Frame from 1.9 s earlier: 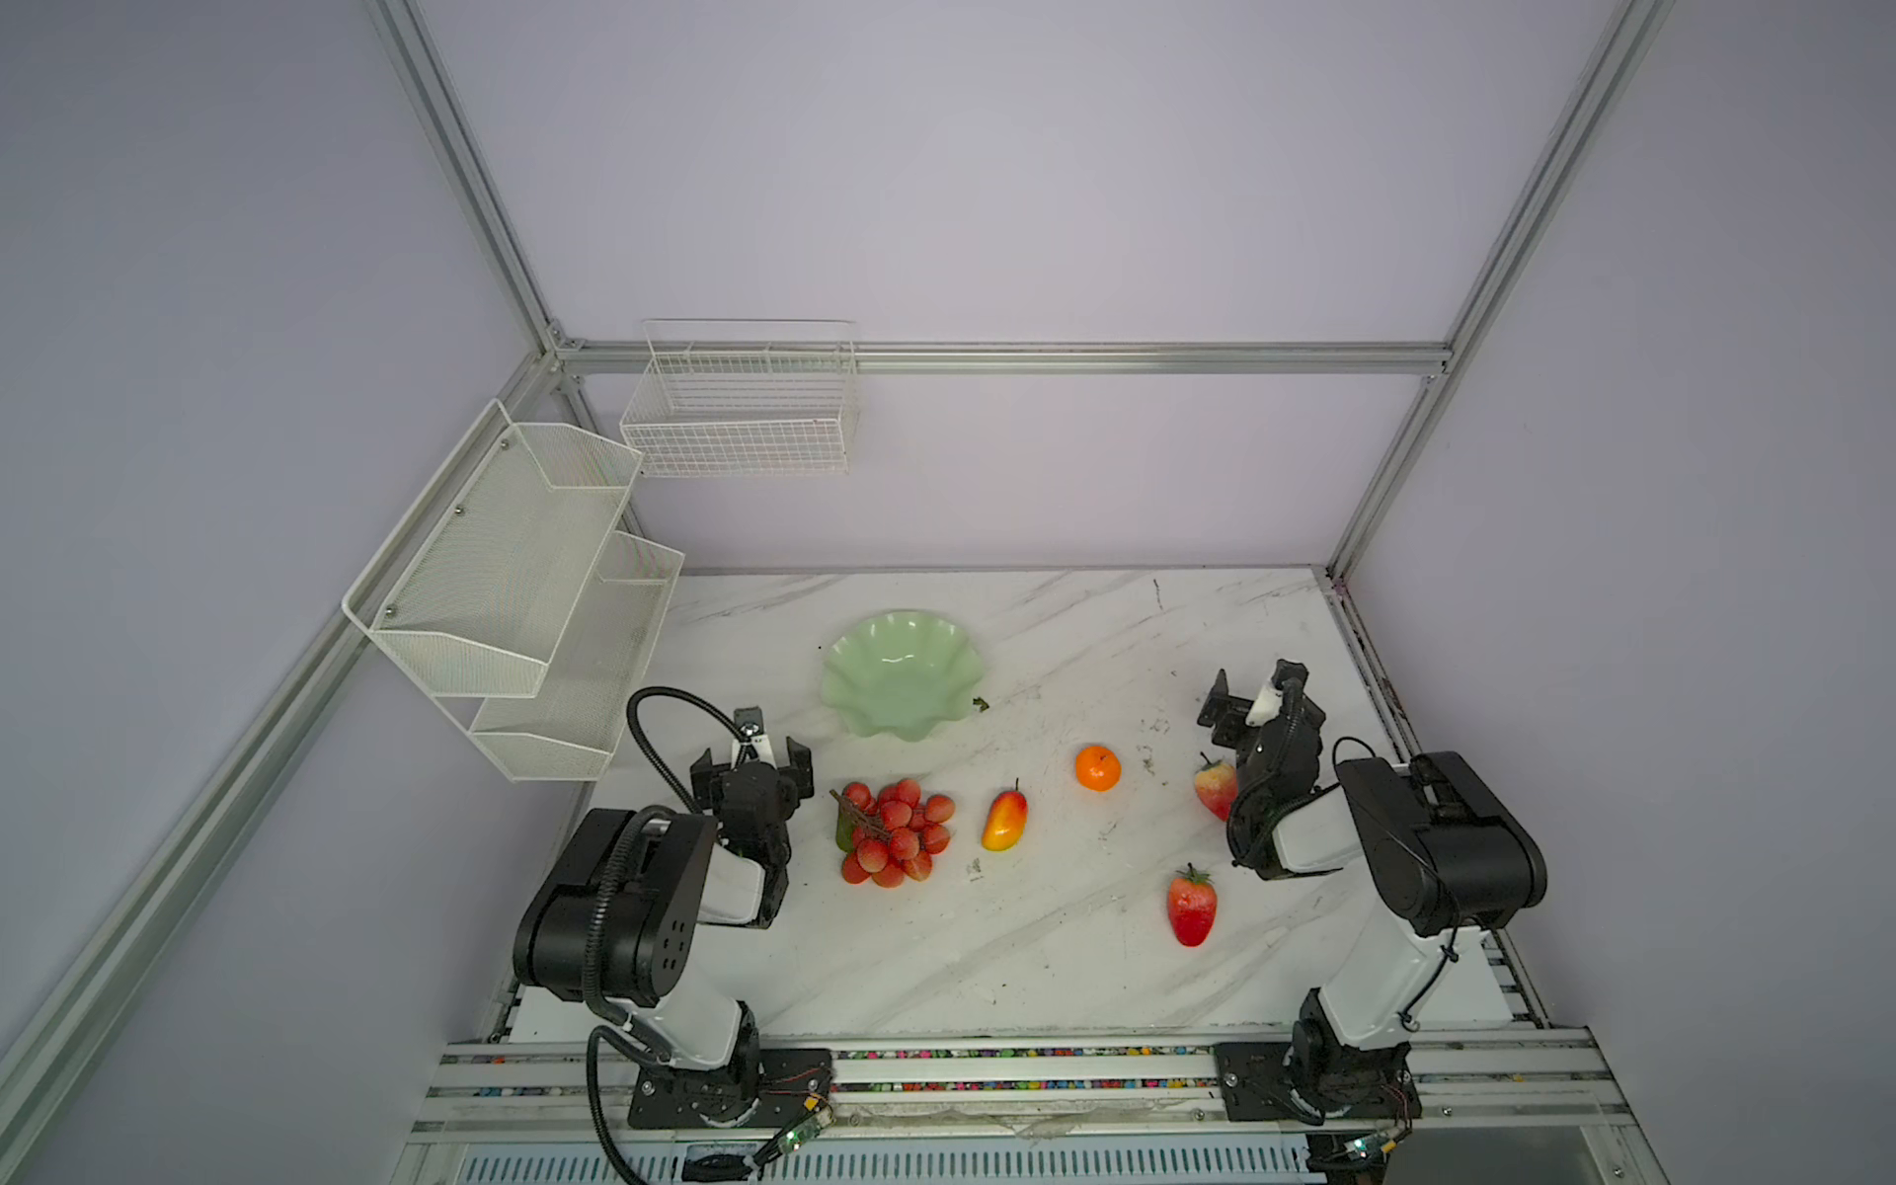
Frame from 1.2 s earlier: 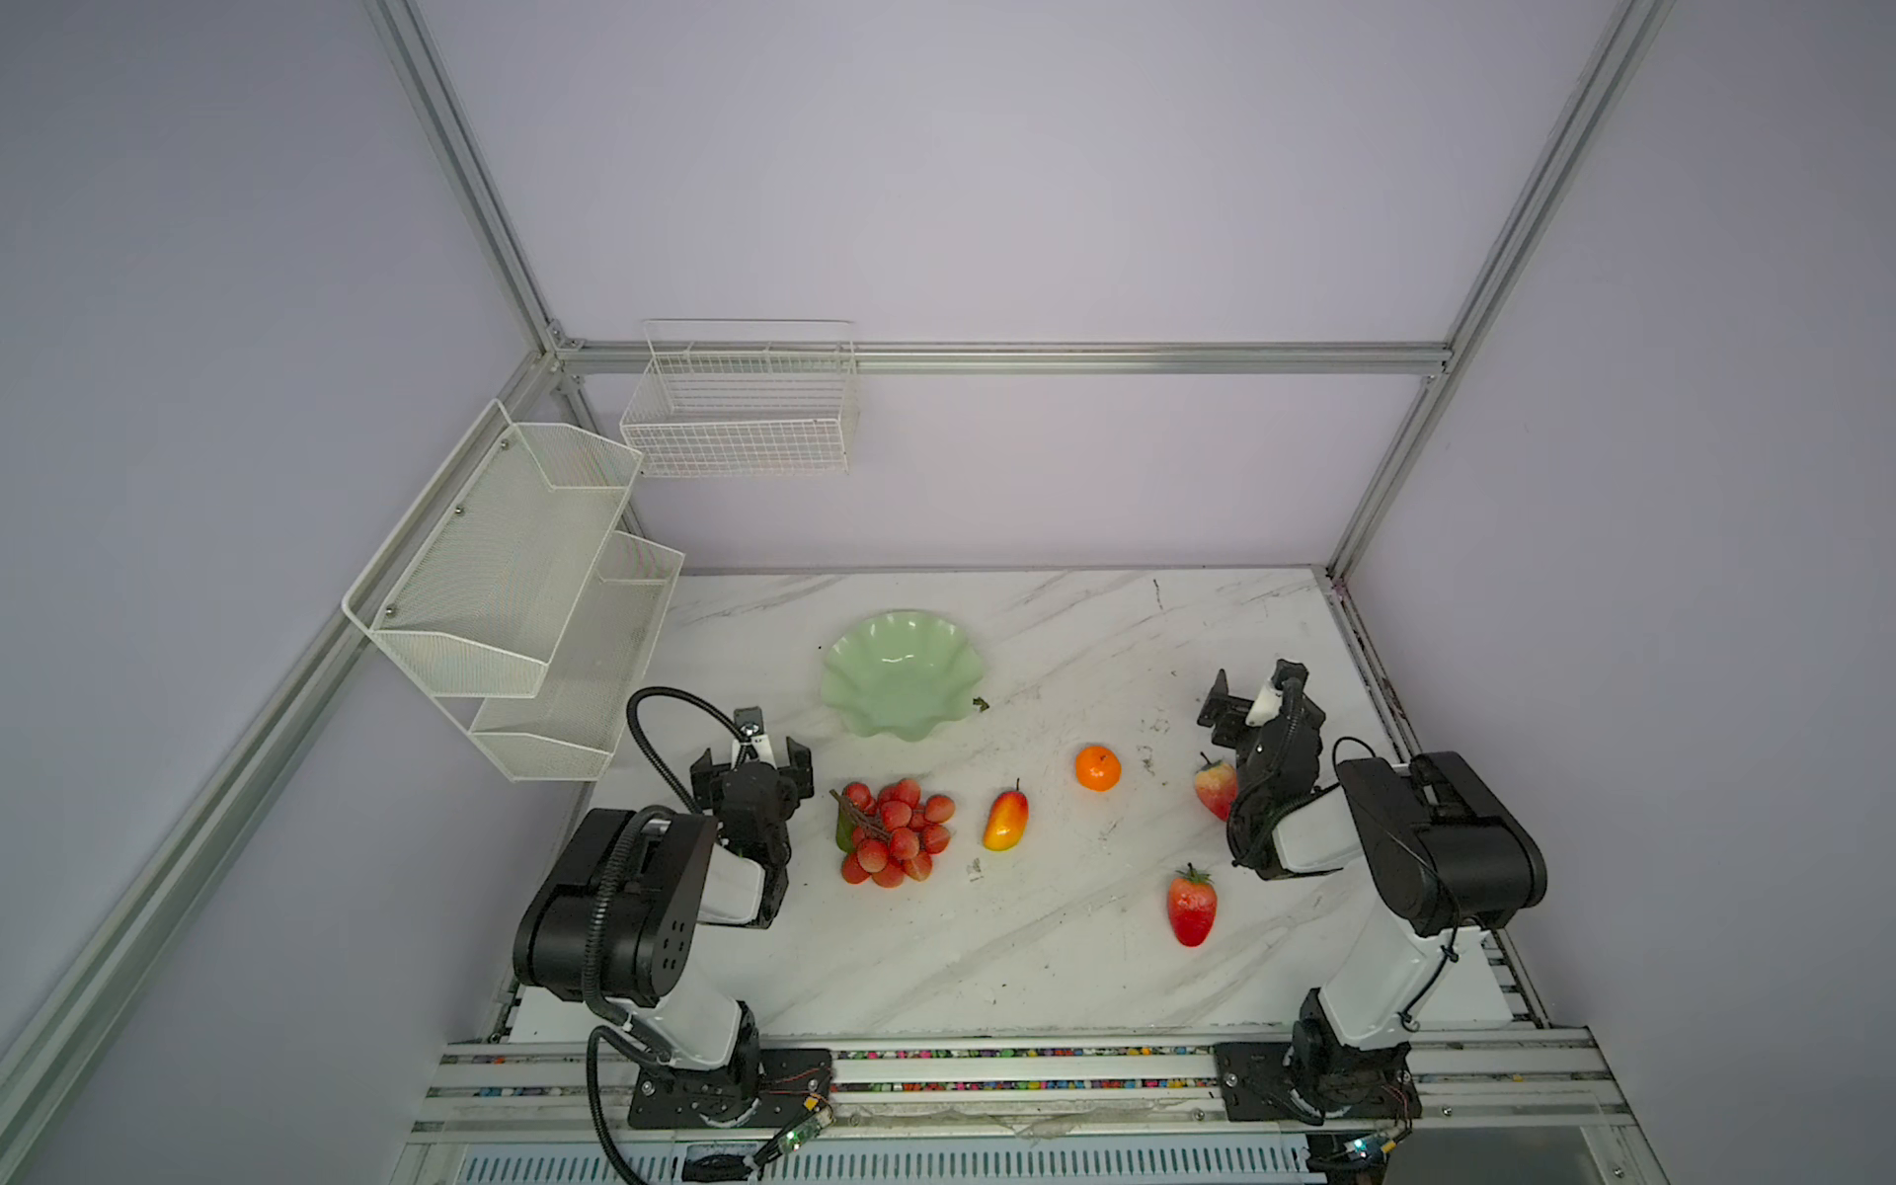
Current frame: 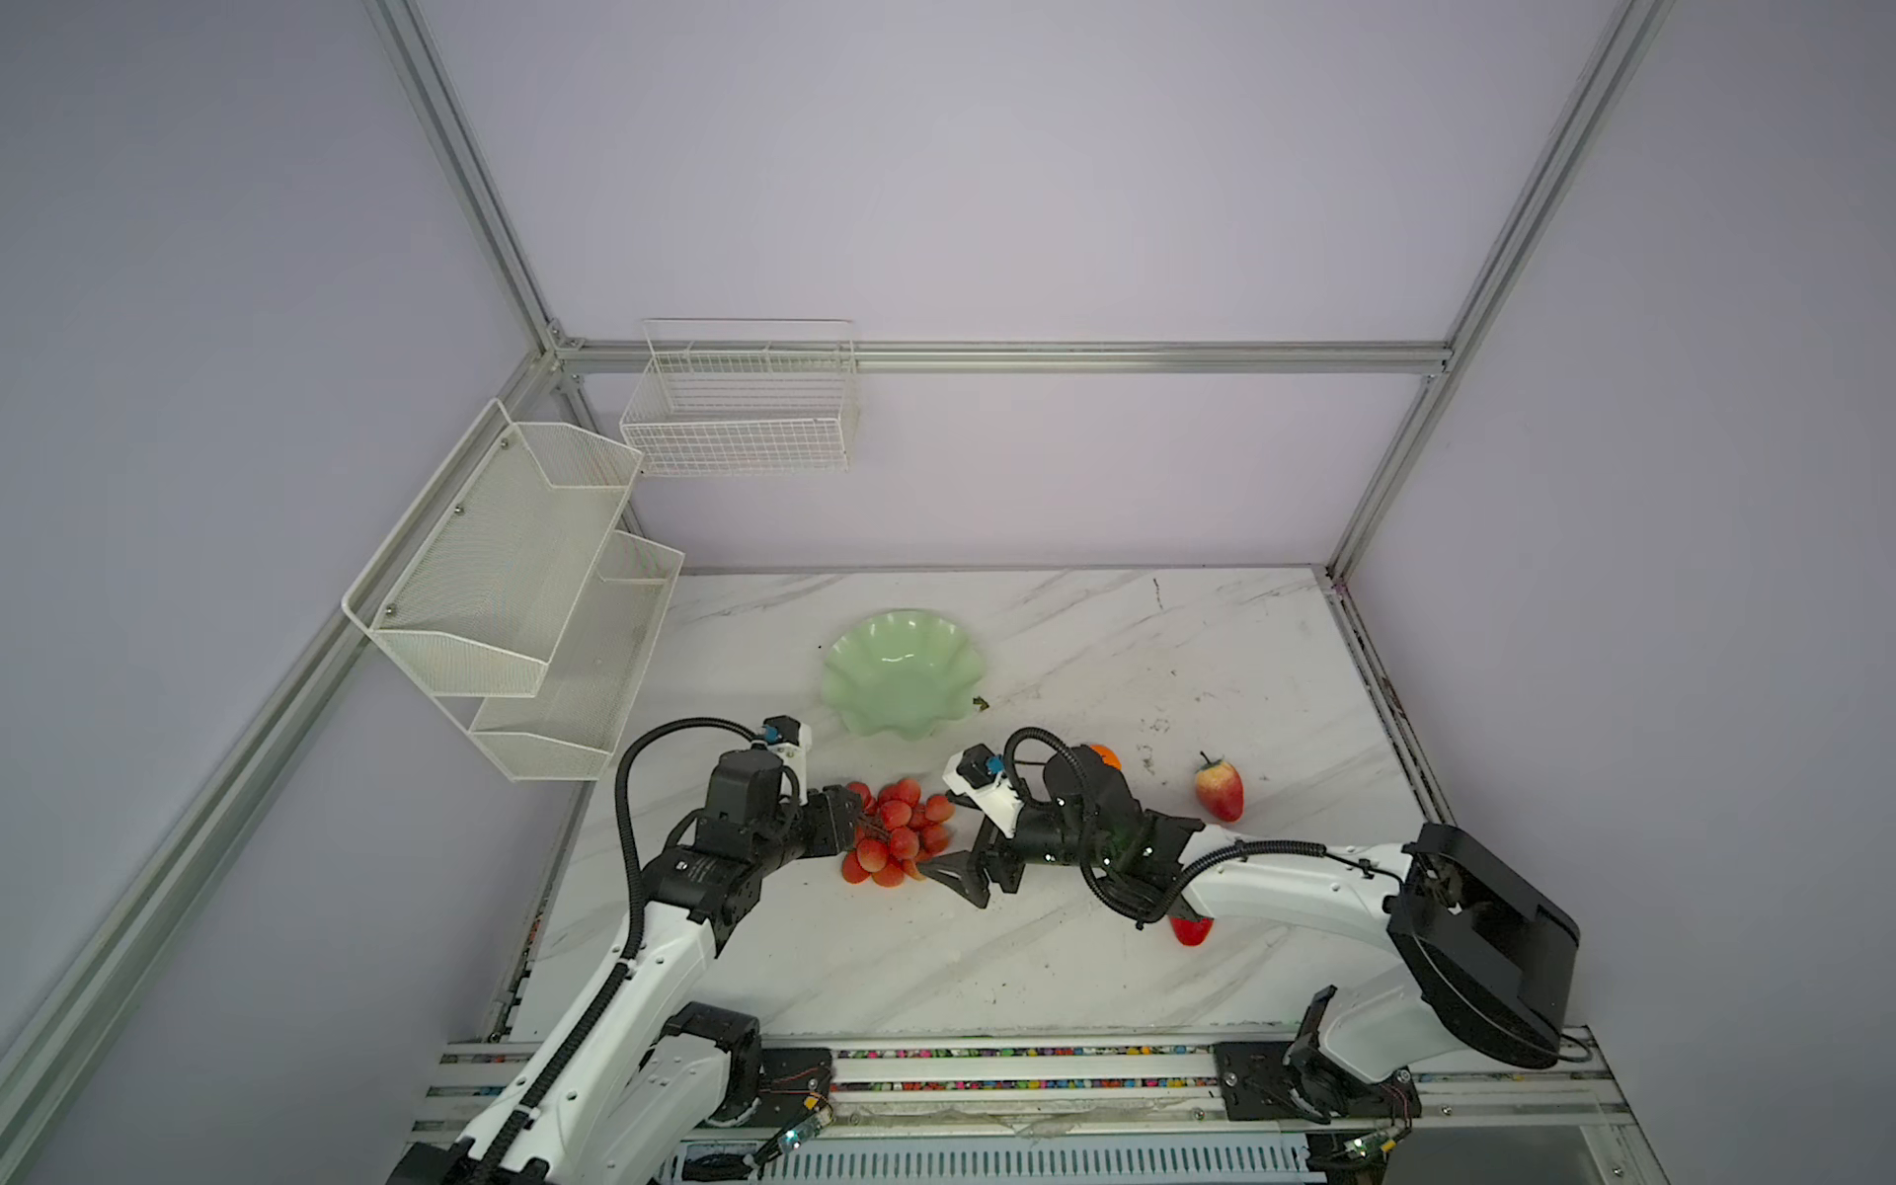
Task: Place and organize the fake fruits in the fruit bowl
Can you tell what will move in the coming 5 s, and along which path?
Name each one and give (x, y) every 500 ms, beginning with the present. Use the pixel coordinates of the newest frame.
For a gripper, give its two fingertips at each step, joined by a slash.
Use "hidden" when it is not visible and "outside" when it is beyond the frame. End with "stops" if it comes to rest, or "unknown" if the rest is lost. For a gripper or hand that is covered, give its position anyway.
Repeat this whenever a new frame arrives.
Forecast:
bunch of red grapes: (892, 832) (892, 832) (892, 832) (887, 831) (883, 754) (899, 668) (902, 670) stops
robot's left gripper: (822, 805)/(860, 801) (828, 803)/(858, 799) (842, 796)/(861, 795) (851, 797)/(856, 797) (853, 697)/(857, 697) (873, 620)/(877, 620) (886, 625)/(890, 625) (887, 635)/(891, 635) (864, 624)/(905, 624) (925, 705)/(988, 729) (961, 809)/(1018, 840)
robot's right gripper: (920, 866)/(948, 798) (917, 864)/(946, 795) (916, 857)/(947, 788) (919, 850)/(952, 782) (982, 758)/(1027, 717) (979, 759)/(1022, 718) (979, 760)/(1021, 718) (979, 759)/(1021, 717) (983, 754)/(1026, 714) (1008, 775)/(1054, 743) (1045, 857)/(1085, 824)

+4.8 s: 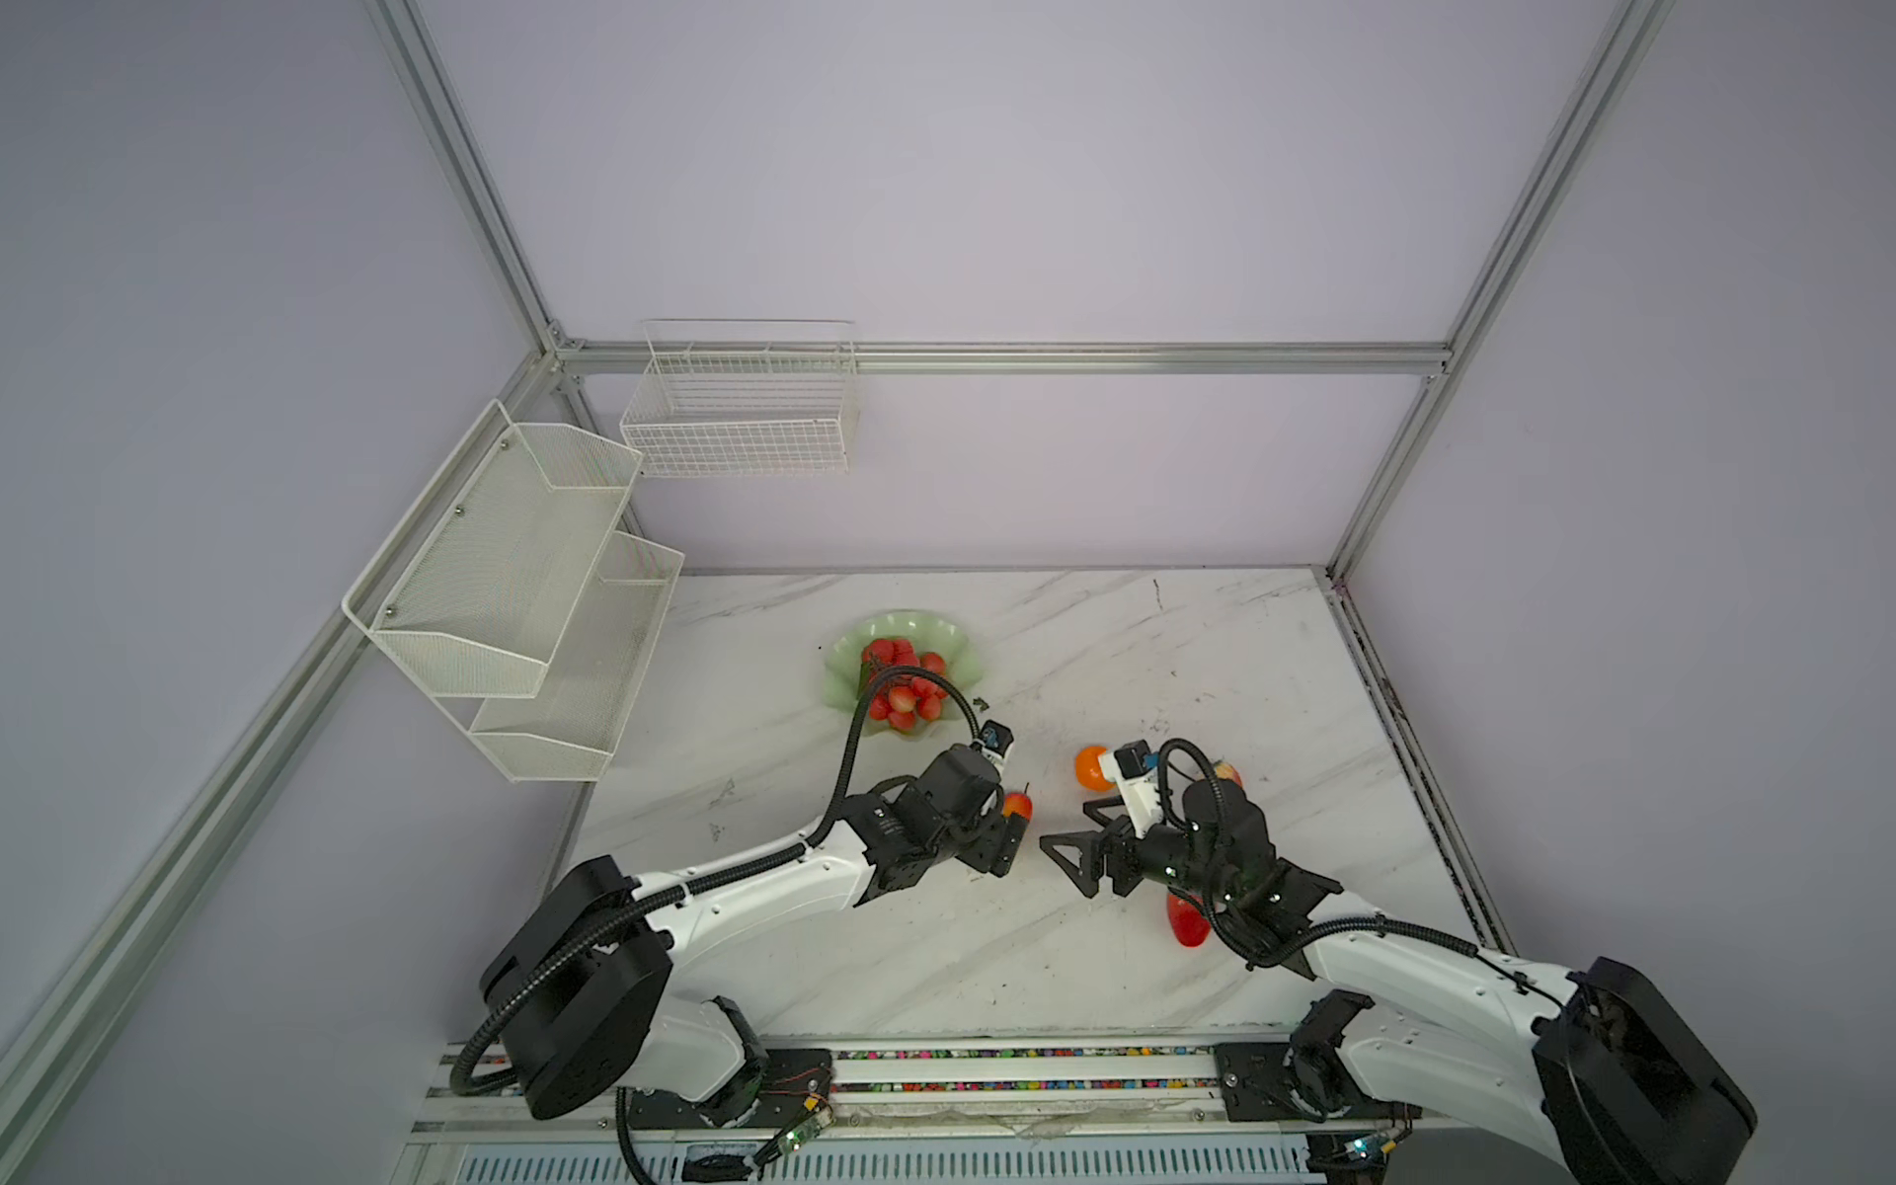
yellow-orange mango: (1004, 818) (1007, 821) hidden (1001, 815) (1001, 815) (1004, 812) (1004, 812) (1013, 806) (951, 714) (942, 690) hidden
robot's left gripper: (961, 796)/(1020, 827) (958, 822)/(1012, 853) (974, 802)/(1024, 831) (981, 756)/(1015, 772) (959, 767)/(1008, 798) (971, 789)/(1012, 833) (982, 798)/(1017, 840) (994, 796)/(1016, 821) (931, 717)/(960, 733) (922, 689)/(952, 702) (929, 686)/(957, 697)
robot's right gripper: (1043, 841)/(1085, 809) (1047, 848)/(1084, 812) (1045, 848)/(1082, 813) (1036, 839)/(1074, 808) (1047, 822)/(1087, 799) (1069, 852)/(1107, 835) (1068, 856)/(1106, 840) (1056, 846)/(1095, 830) (1004, 762)/(1041, 742) (985, 781)/(1019, 754) (989, 770)/(1023, 744)

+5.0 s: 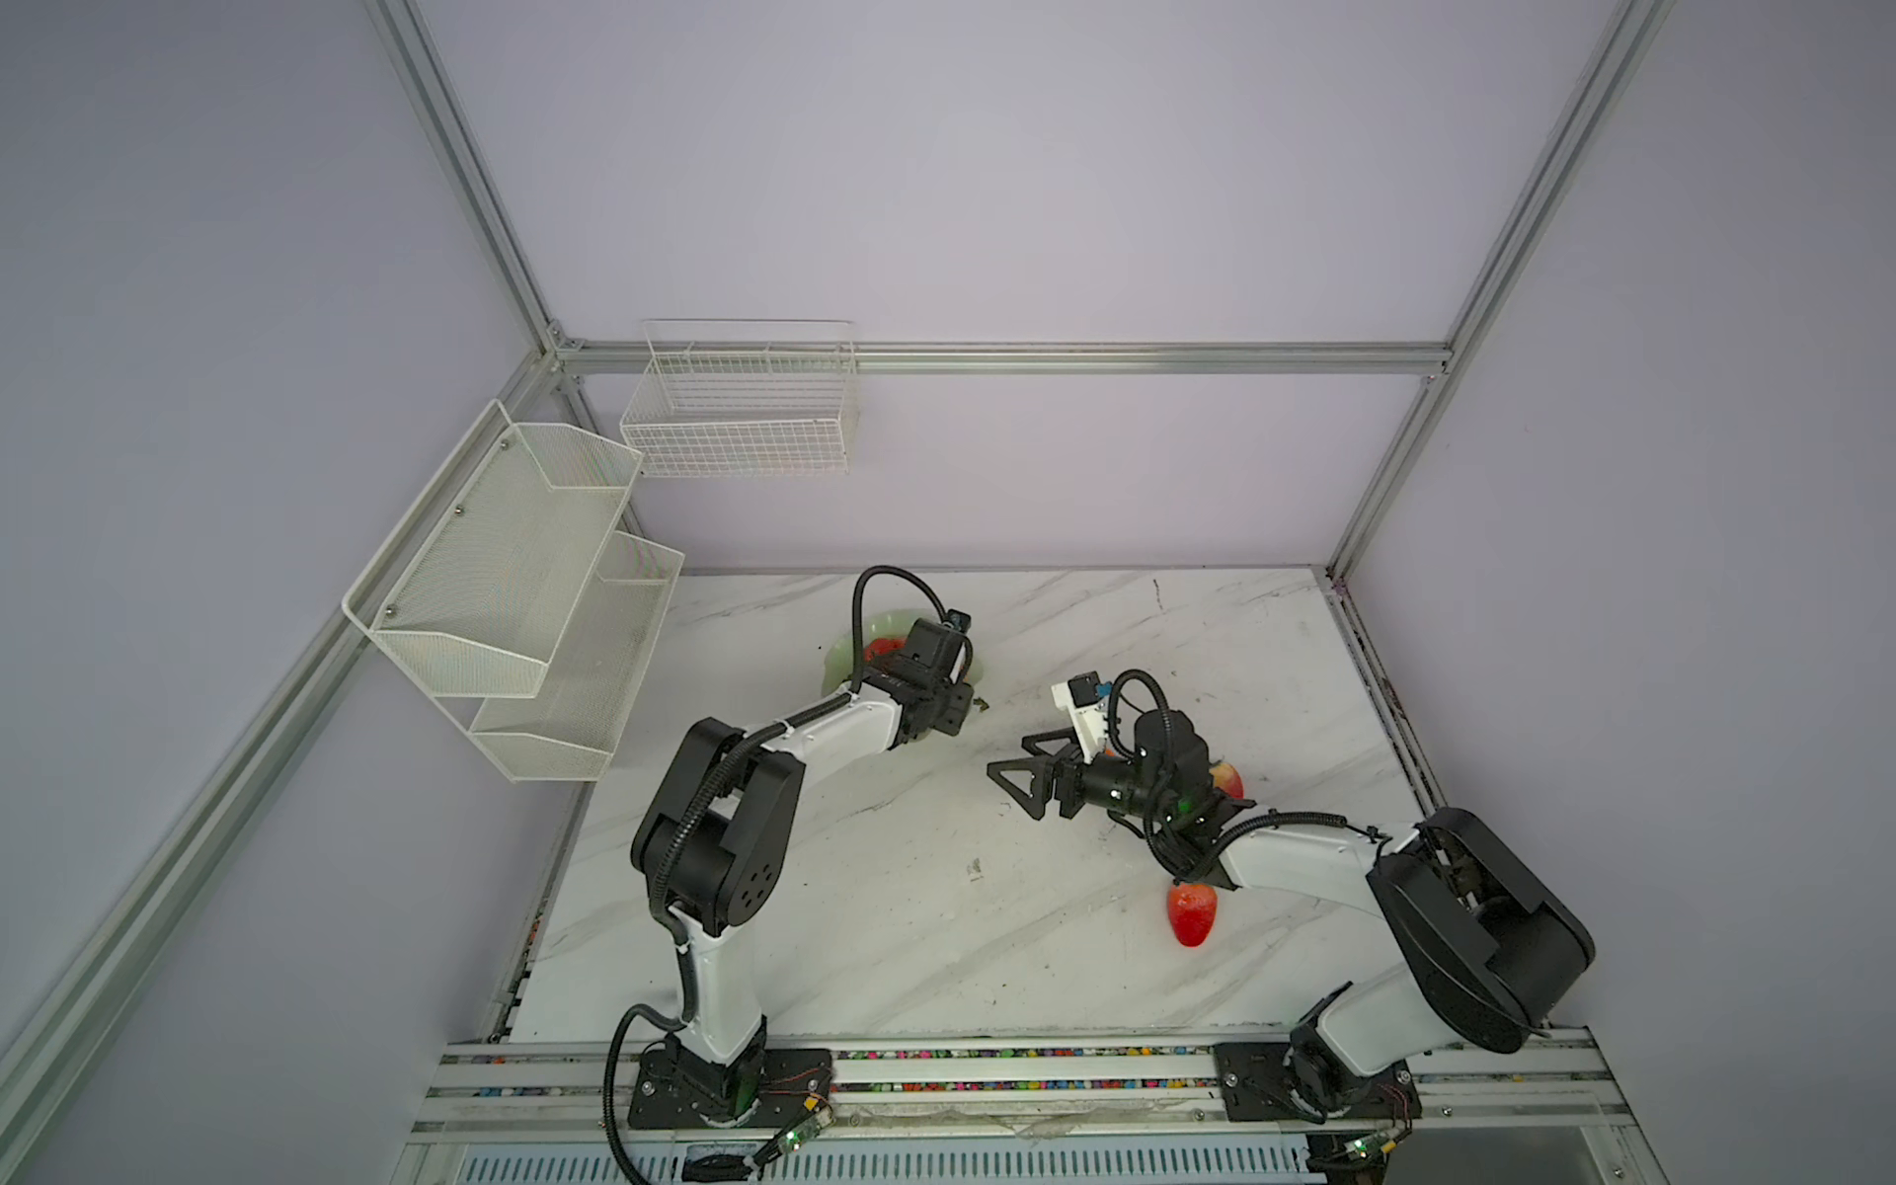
small round orange: hidden hidden (1096, 767) (1096, 767) (1099, 767) (1099, 764) (1010, 675) hidden hidden hidden hidden
robot's left gripper: (928, 688)/(957, 699) (923, 671)/(967, 688) (1037, 702)/(1082, 733) (1058, 756)/(1108, 797) (1069, 754)/(1118, 793) (1081, 748)/(1114, 774) (984, 664)/(1026, 681) (891, 684)/(933, 691) (887, 712)/(928, 718) (873, 710)/(928, 718) (873, 689)/(937, 700)
robot's right gripper: (990, 770)/(1023, 744) (998, 761)/(1031, 738) (1085, 763)/(1122, 751) (1116, 821)/(1150, 809) (1118, 824)/(1153, 812) (1116, 825)/(1152, 816) (1087, 783)/(1125, 778) (1008, 788)/(1043, 764) (1018, 794)/(1055, 766) (1020, 791)/(1059, 764) (1056, 773)/(1109, 765)

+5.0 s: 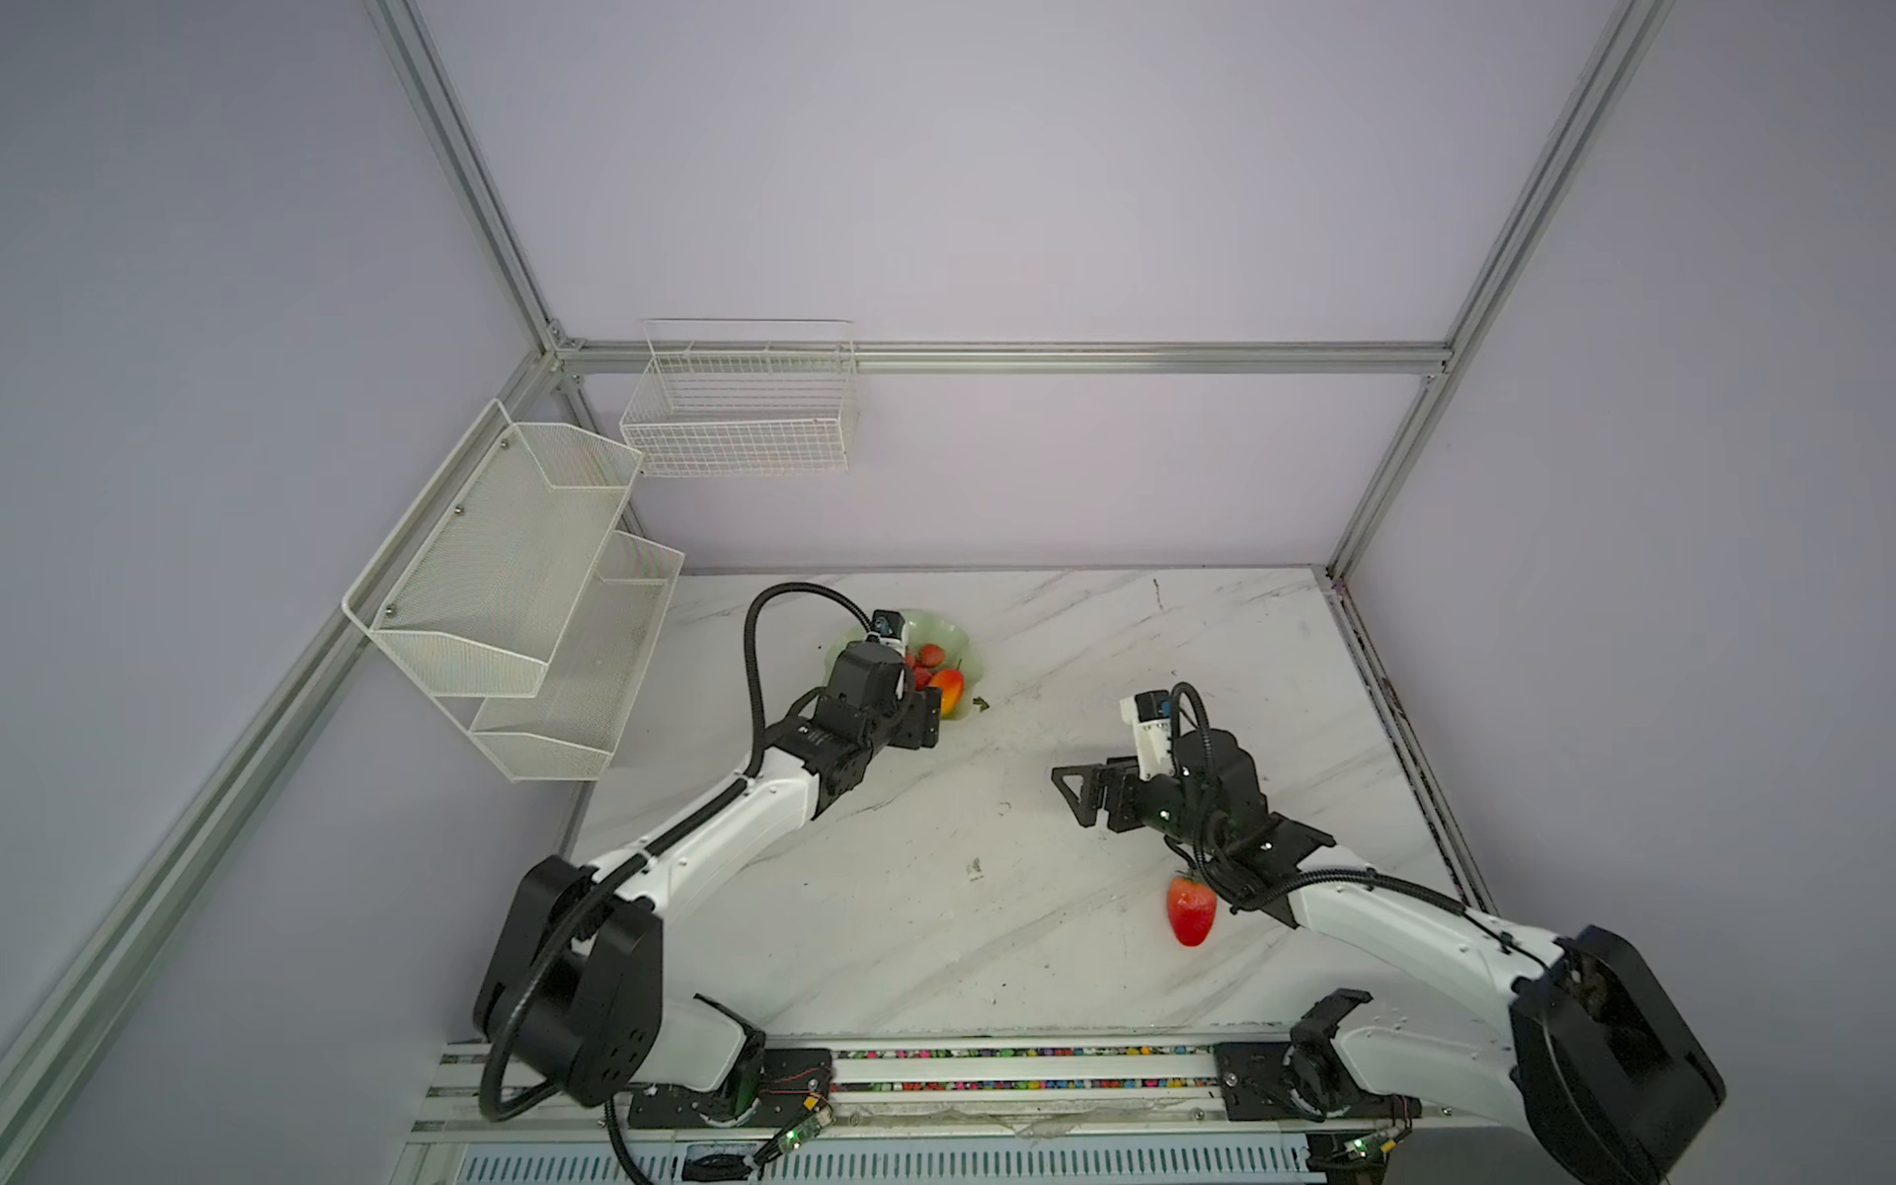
red strawberry: (1191, 907) hidden hidden hidden hidden hidden hidden hidden (963, 601) (930, 627) (927, 637)
robot's left gripper: (873, 689)/(937, 700) (962, 814)/(1023, 870) (941, 836)/(1001, 897) (938, 845)/(995, 907) (937, 846)/(994, 907) (940, 845)/(998, 906) (935, 841)/(995, 900) (842, 776)/(922, 802) (814, 743)/(885, 742) stops
robot's right gripper: (1056, 773)/(1109, 765) (1110, 853)/(1183, 869) (1142, 880)/(1217, 909) (1148, 881)/(1216, 911) (1152, 881)/(1210, 904) (1163, 876)/(1213, 898) (1151, 881)/(1193, 896) (1010, 730)/(1051, 730) (941, 604)/(975, 595) (911, 627)/(939, 611) (908, 637)/(936, 621)

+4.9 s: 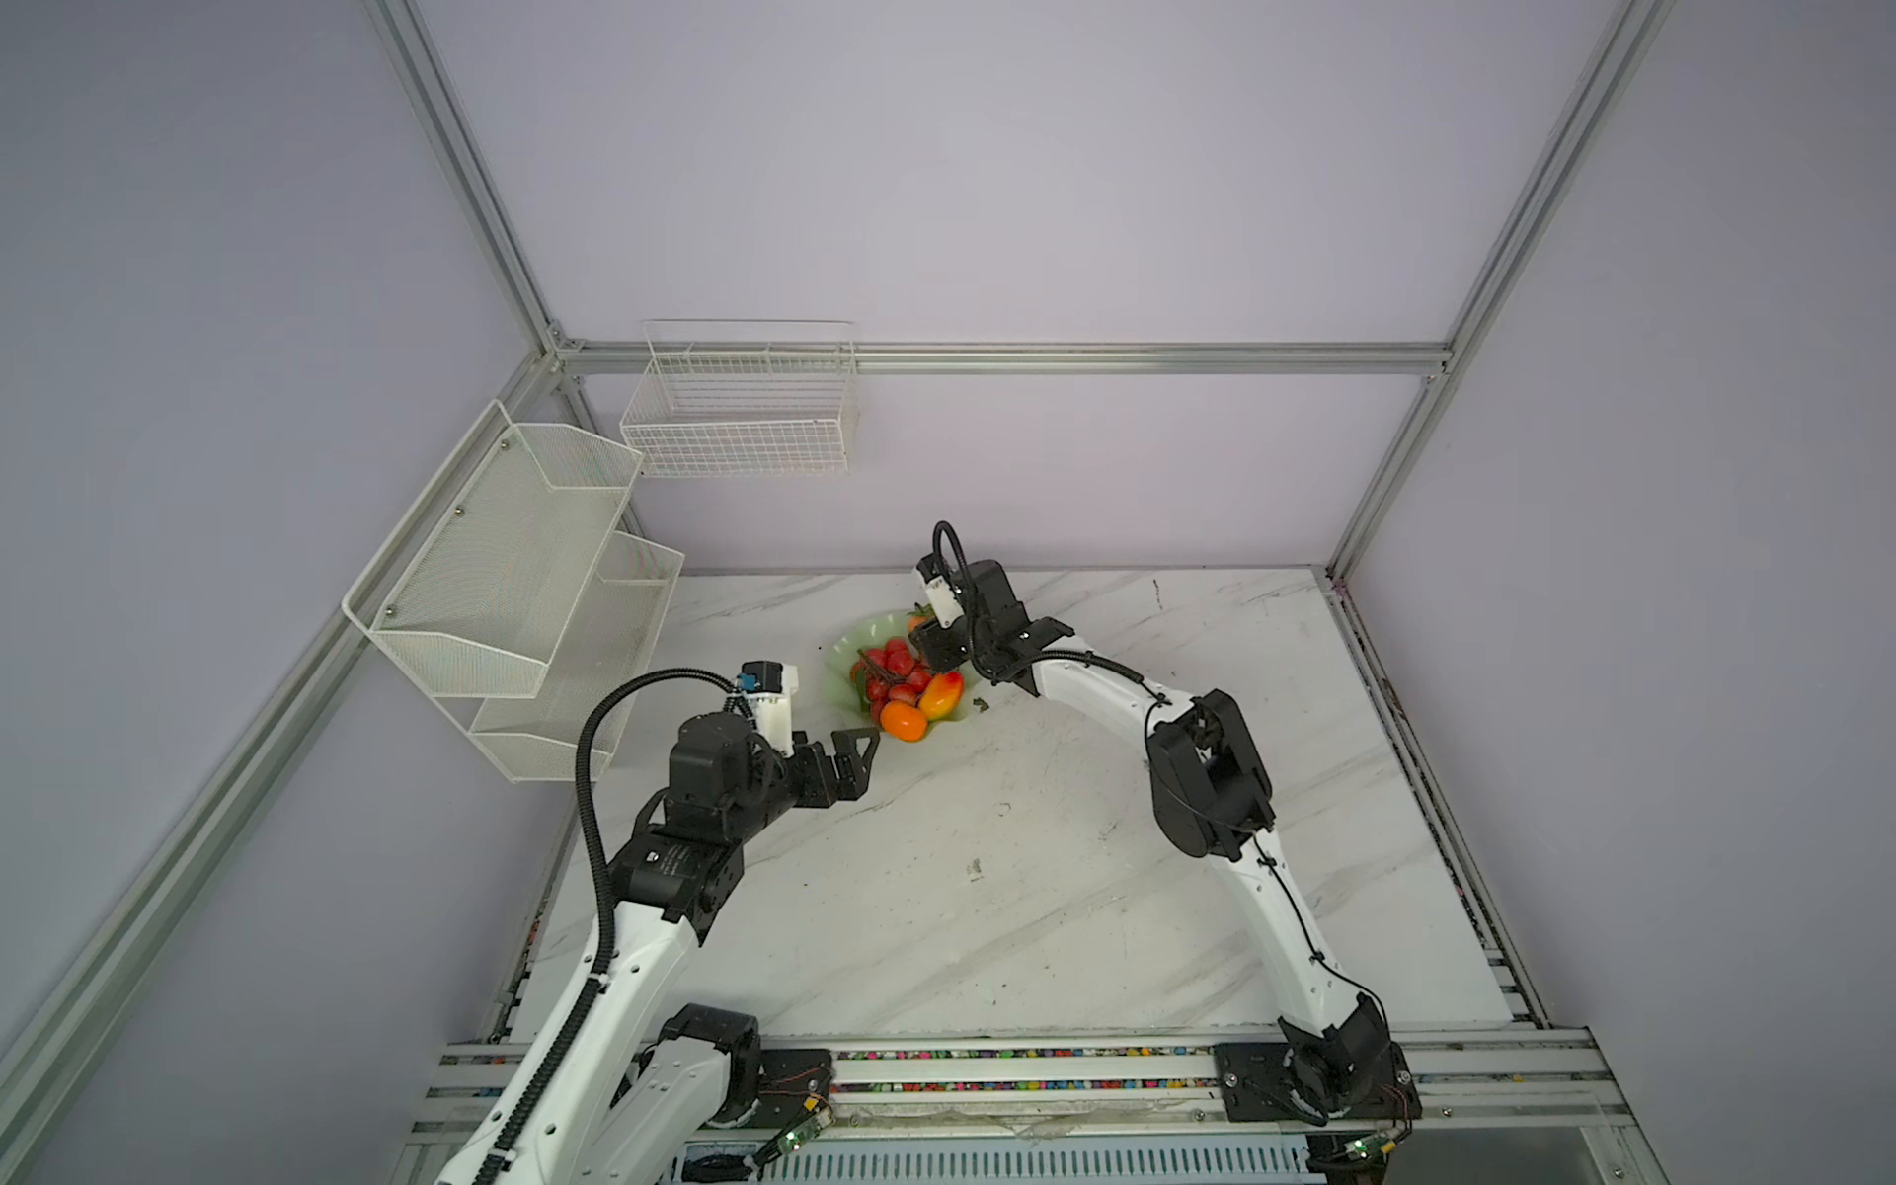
robot's left gripper: (807, 735)/(876, 733) (803, 739)/(873, 738) (830, 738)/(893, 743) (897, 776)/(951, 804) (897, 773)/(952, 803) (912, 784)/(966, 816) (911, 784)/(965, 816) (901, 787)/(958, 815) (847, 788)/(919, 805) (753, 761)/(825, 742) (758, 746)/(821, 726)
robot's right gripper: (909, 636)/(937, 620) (899, 634)/(940, 610) (1000, 613)/(1062, 602) (1178, 756)/(1246, 764) (1203, 776)/(1269, 787) (1199, 785)/(1264, 795) (1200, 787)/(1246, 793) (1186, 771)/(1231, 776) (1042, 700)/(1082, 693) (867, 678)/(903, 667) (834, 702)/(868, 692)

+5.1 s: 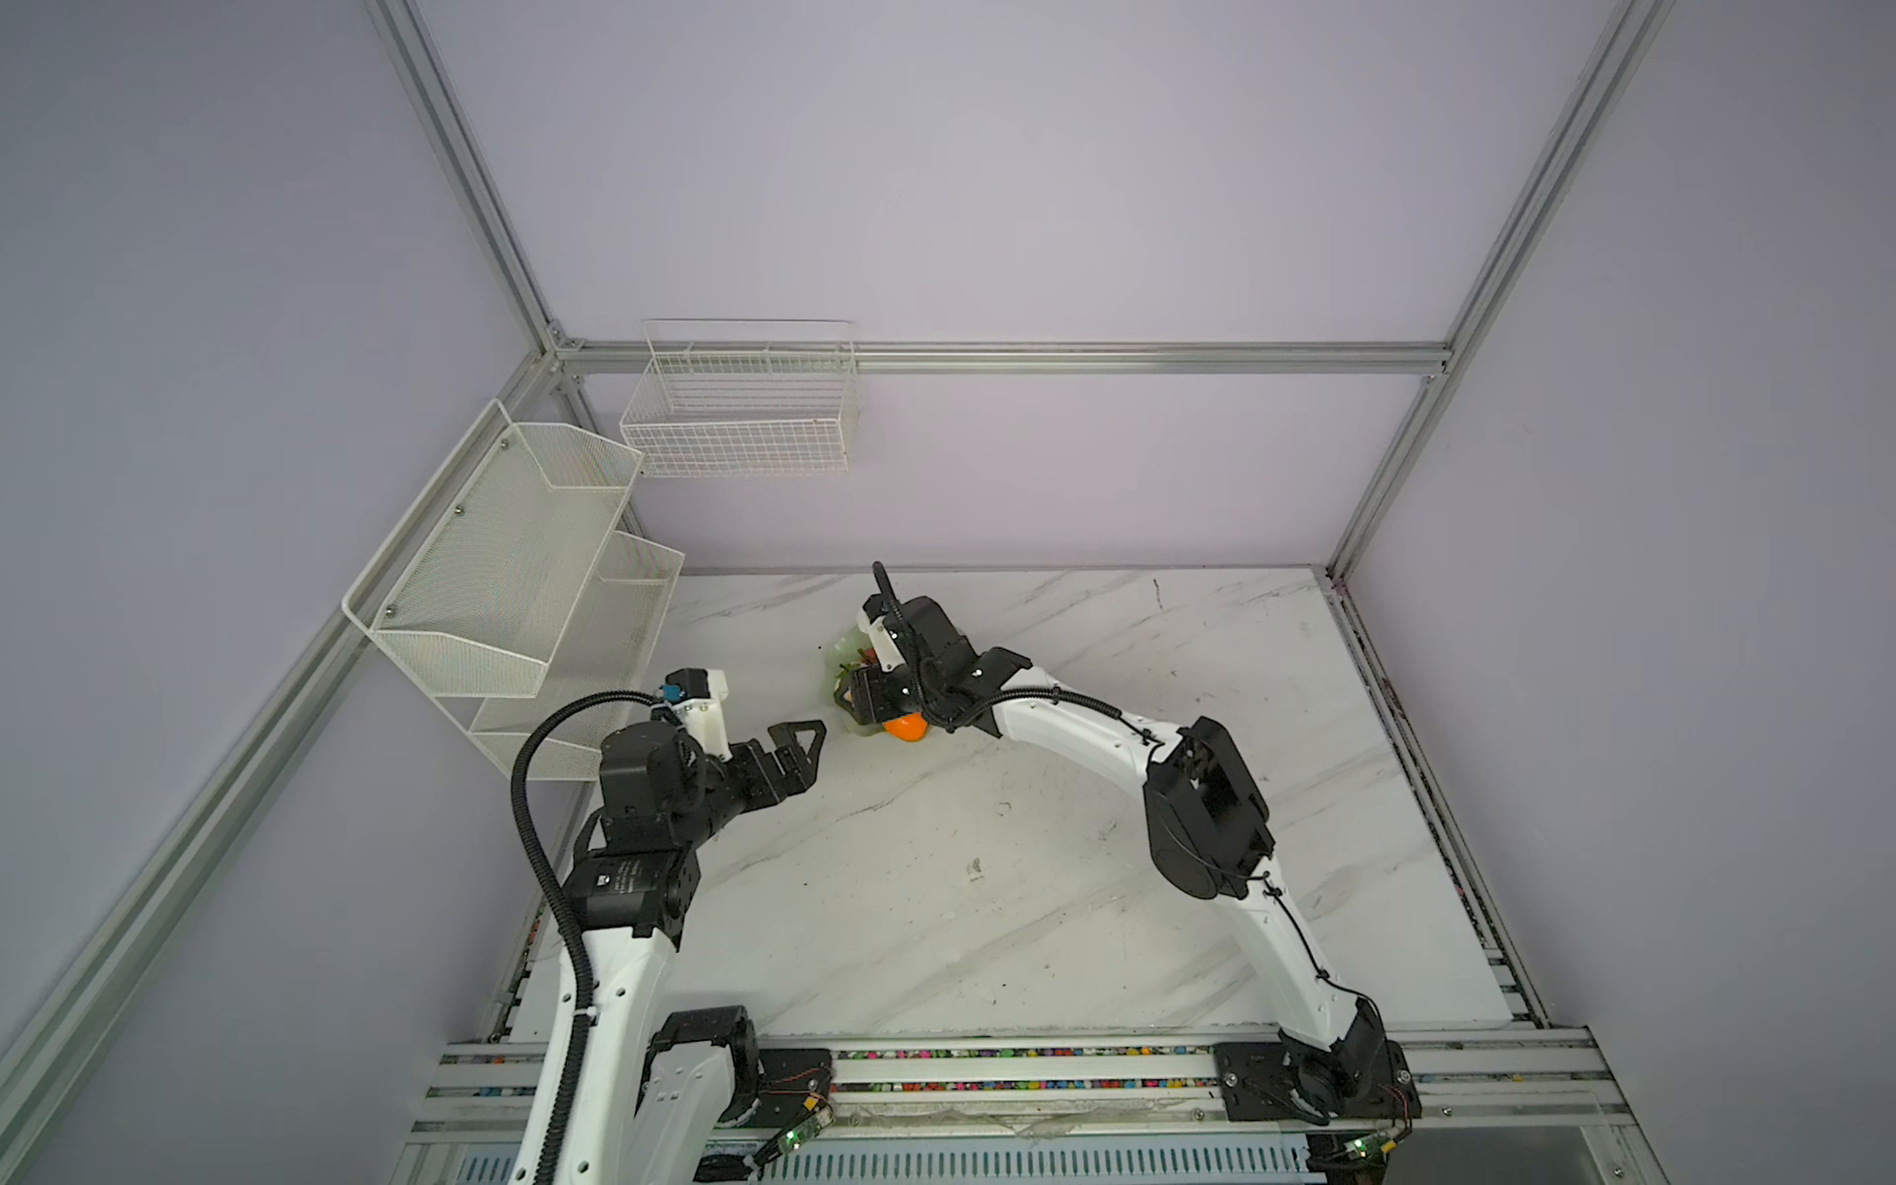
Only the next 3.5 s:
robot's left gripper: (758, 745)/(821, 726) (752, 752)/(816, 734) (752, 755)/(817, 737) (751, 758)/(816, 741) (672, 762)/(750, 728) (699, 793)/(774, 772) (722, 746)/(797, 742) unknown
robot's right gripper: (834, 698)/(869, 688) (832, 698)/(868, 689) (825, 689)/(868, 678) (823, 691)/(869, 679) (1031, 664)/(1093, 661) (1216, 700)/(1290, 720) (1207, 680)/(1278, 689) unknown

